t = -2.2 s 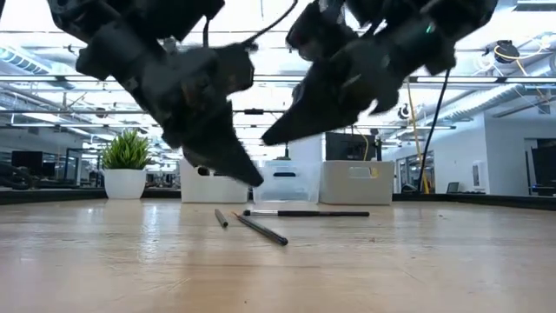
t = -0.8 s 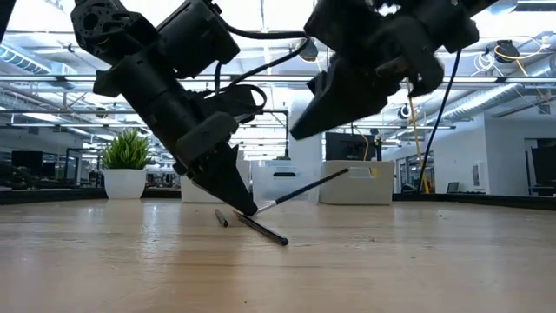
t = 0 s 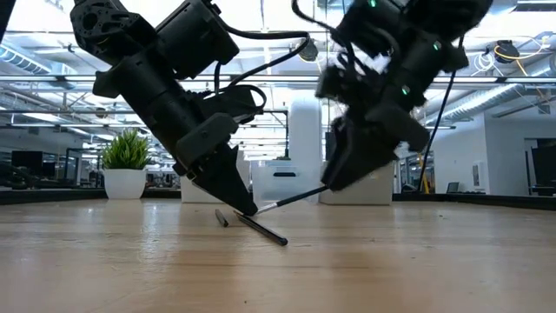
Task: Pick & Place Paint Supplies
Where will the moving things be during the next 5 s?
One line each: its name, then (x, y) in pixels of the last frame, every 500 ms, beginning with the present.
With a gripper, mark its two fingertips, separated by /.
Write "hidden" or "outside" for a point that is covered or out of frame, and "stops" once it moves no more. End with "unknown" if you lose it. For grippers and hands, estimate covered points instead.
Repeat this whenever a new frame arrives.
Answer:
black paintbrush with silver ferrule: (300, 197) (301, 199) (301, 198) (271, 137) (289, 137) (285, 193) stops
robot's left gripper: (247, 215)/(248, 215) (247, 215)/(248, 215) (248, 214)/(248, 215) (260, 83)/(261, 82) (253, 79)/(254, 78) (252, 83)/(253, 82) (254, 80)/(255, 79) (255, 78)/(256, 77) (258, 73)/(258, 72) (259, 70)/(260, 69) (261, 66)/(262, 65)
robot's right gripper: (325, 176)/(320, 172) (331, 190)/(327, 188) (327, 186)/(327, 186) (279, 135)/(279, 135) (296, 135)/(296, 135) (294, 133)/(301, 136) (290, 47)/(291, 64) outside/(330, 10) outside/(340, 14) outside/(339, 16) (320, 6)/(309, 27)

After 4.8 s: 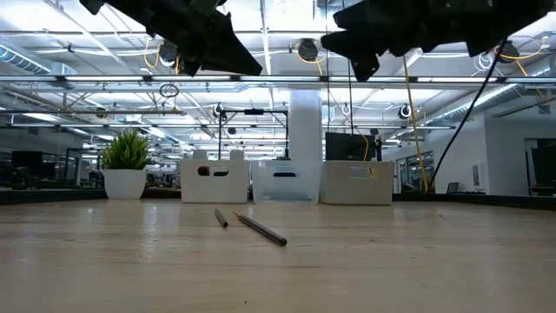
thin black paintbrush with gold ferrule: (221, 217) (221, 217) (227, 217) (234, 216) (234, 216) (233, 216) (236, 215) (245, 212) (252, 210) (252, 210) (254, 201)
long black paintbrush with gold ferrule: (260, 228) (260, 228) (279, 227) (298, 227) (348, 227) (385, 227) stops
robot's left gripper: (260, 69)/(261, 68) (264, 61)/(265, 60) (269, 51)/(270, 50) (278, 25)/(278, 24) (277, 26)/(278, 24) (199, 137)/(199, 136) (187, 174)/(187, 174) (186, 217)/(186, 218) (179, 231)/(179, 231) (179, 232)/(178, 233) (184, 229)/(184, 230)
robot's right gripper: (330, 7)/(321, 27) (250, 69)/(244, 89) (211, 223)/(216, 222) (255, 230)/(256, 226) (271, 205)/(269, 204) (290, 164)/(285, 167) (288, 163)/(283, 166) (288, 163)/(283, 165) (302, 177)/(299, 172) (312, 220)/(311, 214) (338, 242)/(338, 242)

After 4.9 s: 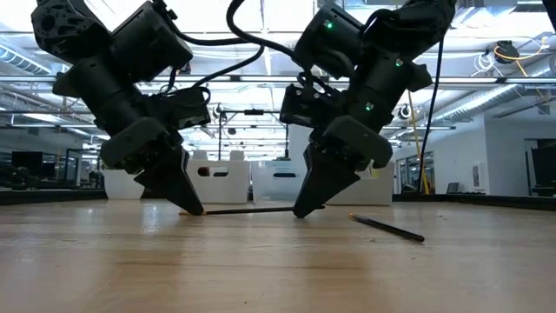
thin black paintbrush with gold ferrule: (252, 210) (261, 168) (272, 139) (285, 167) (286, 197) stops
long black paintbrush with gold ferrule: (387, 227) (387, 227) (387, 227) (387, 227) (387, 227) (387, 227) (385, 227) (385, 227) (361, 227) (340, 226) (324, 231)
robot's left gripper: (179, 232)/(179, 232) (225, 105)/(225, 105) (227, 57)/(226, 55) (226, 64)/(226, 61) (226, 63)/(226, 61) (227, 68)/(226, 65) (230, 69)/(230, 67) (234, 81)/(234, 79) (234, 81)/(234, 79) (234, 81)/(234, 79) (234, 86)/(234, 84)
robot's right gripper: (337, 240)/(336, 240) (296, 202)/(296, 202) (279, 131)/(279, 131) (298, 158)/(298, 158) (294, 152)/(302, 153) (281, 99)/(280, 114) (366, 148)/(360, 152) (439, 235)/(439, 235) (366, 225)/(366, 225) (297, 229)/(297, 229) (299, 177)/(299, 177)

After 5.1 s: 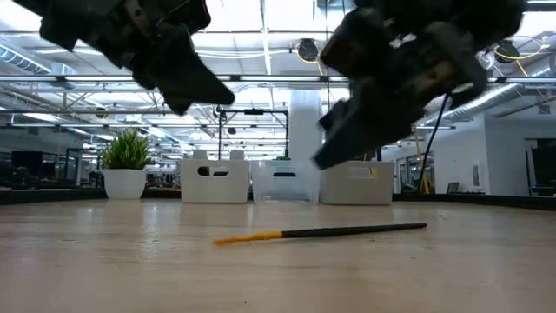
long black paintbrush with gold ferrule: (321, 232) (323, 234) (326, 235) (320, 237) (318, 238) hidden hidden (469, 223) (466, 222) (461, 220) (462, 220)
robot's left gripper: (234, 93)/(234, 90) (309, 107)/(307, 102) (293, 200)/(290, 197) (273, 238)/(272, 237) (252, 220)/(250, 219) (372, 179)/(373, 174) (285, 244)/(285, 243) (299, 236)/(300, 235) (314, 228)/(315, 227) (320, 225)/(321, 224) (338, 180)/(345, 178)
robot's right gripper: (307, 150)/(307, 150) (351, 72)/(351, 72) (354, 81)/(354, 81) (353, 84)/(353, 84) (358, 91)/(358, 91) (357, 92)/(357, 92) (357, 93)/(357, 93) (483, 150)/(483, 150) outside outside outside

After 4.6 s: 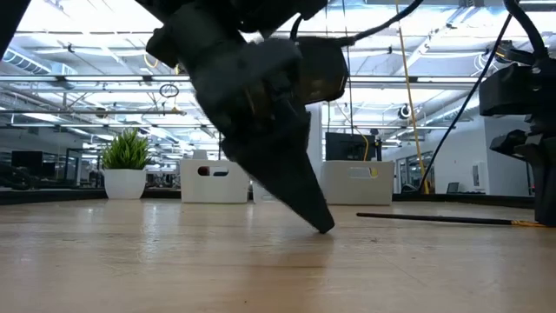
long black paintbrush with gold ferrule: (460, 220) (462, 220) (464, 221) (466, 220) (449, 217) (452, 217) (453, 217) (453, 217) (453, 217) (448, 217) (446, 217)
robot's left gripper: (325, 220)/(326, 219) (346, 177)/(353, 175) (353, 172)/(363, 168) (353, 172)/(363, 168) (353, 172)/(363, 167) (352, 172)/(364, 167) (352, 172)/(364, 167) (352, 172)/(364, 167) (352, 171)/(364, 166) (352, 171)/(364, 166) (351, 189)/(359, 192)
robot's right gripper: outside outside outside outside (512, 194)/(512, 194) (497, 195)/(497, 195) (513, 206)/(513, 206) (509, 213)/(509, 213) (503, 197)/(503, 197) (523, 217)/(523, 217) (536, 233)/(536, 233)

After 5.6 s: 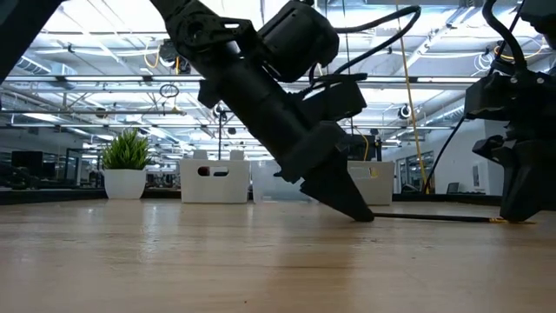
long black paintbrush with gold ferrule: (446, 217) (445, 218) (449, 212) (434, 210) (430, 220) (417, 216) (403, 217) (401, 219) (400, 221) (382, 190) (329, 91)
robot's left gripper: (352, 221)/(357, 227) (341, 261)/(341, 261) (348, 204)/(348, 204) (352, 123)/(352, 123) (349, 119)/(349, 119) (344, 125)/(344, 125) (328, 153)/(328, 151) (322, 215)/(320, 224) (311, 244)/(310, 247) (298, 212)/(298, 212) (292, 90)/(292, 89)
robot's right gripper: (534, 233)/(534, 233) (533, 231)/(533, 231) (472, 130)/(472, 130) (468, 122)/(468, 122) (480, 151)/(469, 157) (509, 221)/(508, 220) (536, 271)/(536, 271) (538, 275)/(538, 275) (538, 275)/(538, 275) (488, 206)/(488, 206) (431, 63)/(431, 63)

